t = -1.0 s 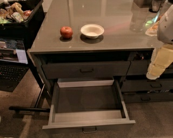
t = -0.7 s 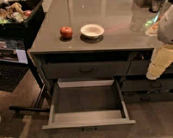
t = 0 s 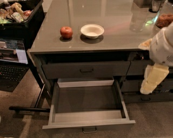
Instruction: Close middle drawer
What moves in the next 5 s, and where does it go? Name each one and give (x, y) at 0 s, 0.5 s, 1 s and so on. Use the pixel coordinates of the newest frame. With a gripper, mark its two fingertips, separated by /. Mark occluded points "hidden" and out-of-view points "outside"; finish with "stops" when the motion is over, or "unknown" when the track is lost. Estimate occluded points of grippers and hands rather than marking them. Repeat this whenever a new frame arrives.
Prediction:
gray drawer with metal handle: (88, 105) (88, 105) (88, 105) (88, 105) (88, 105) (88, 105) (88, 105) (88, 105) (88, 105) (88, 102) (87, 98)
robot gripper: (139, 47)/(145, 92) (136, 63)/(142, 106) (133, 79)/(139, 120) (131, 94)/(136, 131) (128, 107)/(133, 134) (126, 120)/(130, 137) (123, 125)/(126, 136) (120, 125)/(121, 133) (117, 125)/(116, 131) (115, 121)/(114, 126) (111, 114)/(110, 120)

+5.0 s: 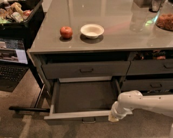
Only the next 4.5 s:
gray drawer with metal handle: (87, 98) (87, 94) (86, 87) (86, 83) (86, 82) (86, 81) (86, 81) stops
robot gripper: (111, 114)/(110, 120) (107, 108)/(108, 123) (107, 101)/(107, 124) (106, 97)/(106, 119) (106, 98)/(105, 114) (105, 100)/(104, 109) (104, 97)/(102, 103) (102, 92)/(100, 97) (101, 89)/(100, 95) (102, 89)/(99, 97)

